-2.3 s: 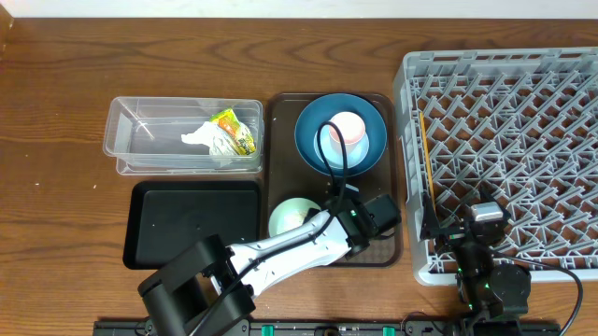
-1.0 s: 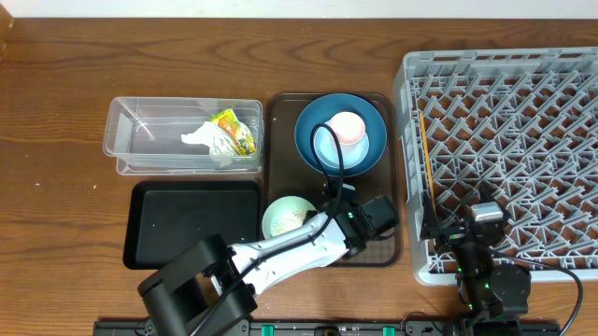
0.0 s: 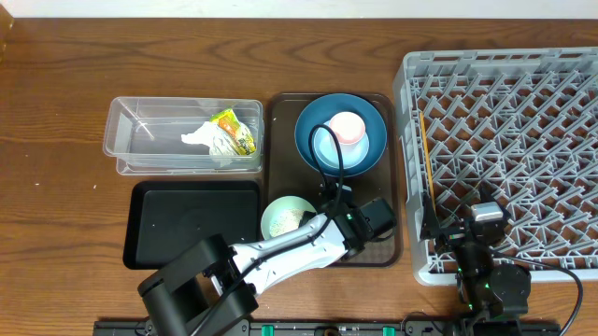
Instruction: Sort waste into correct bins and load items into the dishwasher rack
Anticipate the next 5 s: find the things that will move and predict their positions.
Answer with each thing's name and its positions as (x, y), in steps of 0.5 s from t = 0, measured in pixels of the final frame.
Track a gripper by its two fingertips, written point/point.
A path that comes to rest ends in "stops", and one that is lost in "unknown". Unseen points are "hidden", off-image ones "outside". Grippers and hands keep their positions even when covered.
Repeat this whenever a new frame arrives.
mint green bowl: (289, 222) (286, 223) (267, 214) (243, 209) (217, 211) (211, 204) (204, 200) (200, 200) (203, 201) (204, 198) (199, 190)
white rice: (289, 225) (285, 226) hidden hidden (209, 220) (197, 228) (189, 234) (188, 236) (189, 235) stops
robot's left gripper: (318, 230)/(321, 231) (317, 232)/(318, 232) (317, 224)/(318, 224) (252, 199)/(253, 199) (232, 199)/(233, 199) (212, 193)/(213, 193) (195, 186)/(195, 185) (191, 185)/(191, 184) (192, 185)/(192, 185) (192, 183)/(192, 182) (188, 179)/(188, 178)

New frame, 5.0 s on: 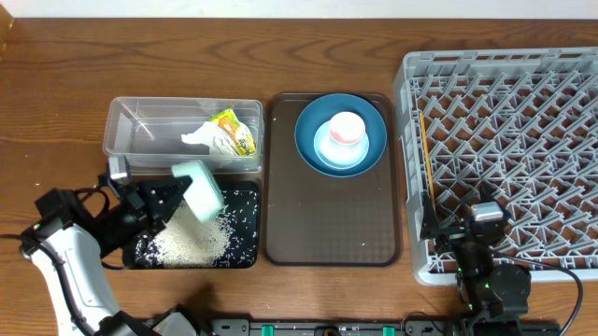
mint green bowl: (199, 190) (205, 198) (218, 196) (249, 200) (296, 210) (307, 211) stops
robot's left gripper: (188, 179)/(188, 178) (195, 185)/(195, 185) (212, 184)/(212, 184) (257, 182)/(258, 181) (329, 204)/(330, 204) (334, 208)/(338, 208) (328, 211)/(339, 211) (329, 205)/(339, 206) (311, 212)/(331, 215) (302, 211)/(329, 216) (304, 211)/(325, 214)
robot's right gripper: (426, 195)/(477, 188) (426, 195)/(477, 188) (426, 195)/(477, 188) (426, 195)/(477, 188) (426, 195)/(477, 188) (426, 195)/(477, 188) (427, 195)/(478, 188) (425, 197)/(475, 190) (436, 178)/(490, 169) (405, 169)/(450, 144) (399, 175)/(431, 152)

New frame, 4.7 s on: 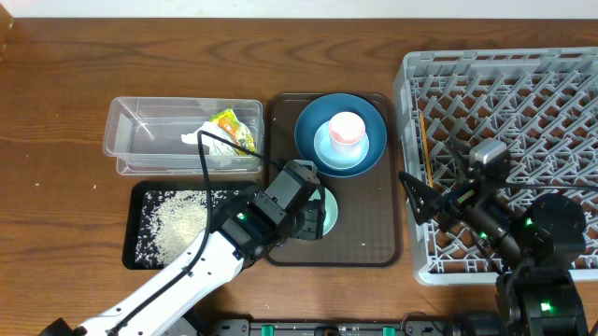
robot's left gripper: (302, 211)/(328, 215) (307, 211)/(321, 214) (292, 211)/(293, 211) (231, 203)/(233, 203) (177, 218)/(206, 201) (178, 211)/(215, 185) stops
robot's right gripper: (401, 172)/(444, 145) (413, 168)/(414, 167) (403, 179)/(403, 179) (372, 188)/(372, 188) (336, 185)/(343, 180) (335, 188)/(352, 176) (335, 177)/(353, 167) (287, 214)/(318, 195) (281, 245)/(304, 224) (275, 246)/(290, 231) (280, 246)/(293, 233)

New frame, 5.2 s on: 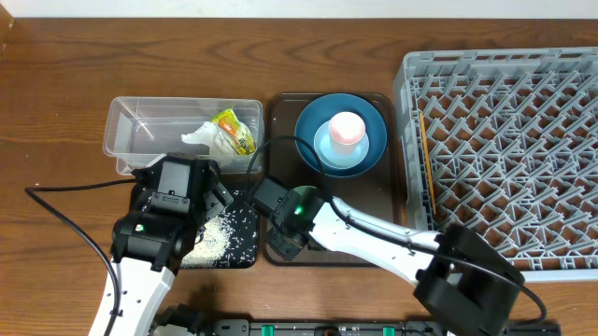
robot's left gripper: (180, 212)/(218, 185) (180, 212)/(218, 185) (180, 212)/(218, 185) (251, 151)/(271, 141) (337, 138)/(358, 133) (329, 132)/(350, 125) (329, 138)/(347, 131) (330, 141)/(342, 136) (336, 138)/(337, 138) (328, 134)/(329, 134) (322, 145)/(323, 145)
robot's right gripper: (281, 243)/(291, 232) (282, 231)/(293, 220) (318, 175)/(334, 167) (383, 153)/(408, 148) (388, 150)/(417, 146) (387, 151)/(418, 146) (387, 151)/(419, 146) (389, 151)/(421, 146) (391, 151)/(424, 146) (389, 151)/(424, 145) (374, 184)/(395, 152)

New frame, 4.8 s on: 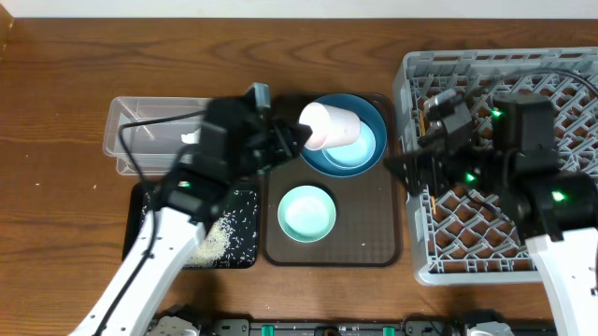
pink cup: (330, 126) (358, 151) (375, 165) (372, 163) (377, 146) (461, 74) (505, 59) (508, 72) (509, 83) (508, 91) (504, 101)
robot's left gripper: (311, 130)/(311, 130) (348, 156)/(349, 155) (355, 162)/(356, 162) (350, 172)/(354, 171) (310, 149)/(328, 144) (283, 166)/(311, 150) stops
robot's right gripper: (383, 165)/(415, 145) (371, 193)/(387, 155) (373, 189)/(379, 168) (373, 185)/(380, 159) (377, 168)/(388, 145) (449, 99)/(479, 97) (491, 80)/(518, 86) (486, 95)/(509, 102) (500, 98)/(523, 107) (494, 103)/(522, 113) (488, 101)/(521, 112)

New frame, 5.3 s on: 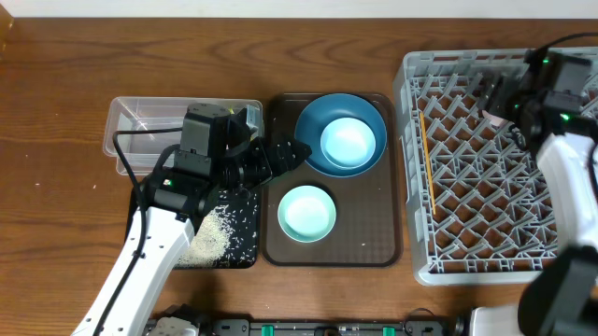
light blue bowl: (348, 143) (348, 143) (348, 143) (348, 143) (348, 143) (348, 143) (348, 143) (348, 143) (349, 146) (360, 122) (395, 86)
robot's left gripper: (283, 166)/(311, 149) (283, 166)/(311, 149) (283, 166)/(311, 149) (279, 164)/(307, 145) (231, 159)/(251, 133) (206, 175)/(226, 148) stops
robot's right gripper: (484, 86)/(520, 98) (440, 115)/(474, 129) (414, 144)/(438, 145) (377, 156)/(394, 143) (332, 132)/(359, 115) (312, 136)/(329, 129) (310, 151)/(323, 146) (319, 156)/(328, 153) (326, 157)/(328, 156) (329, 145)/(329, 145) (395, 83)/(395, 83)

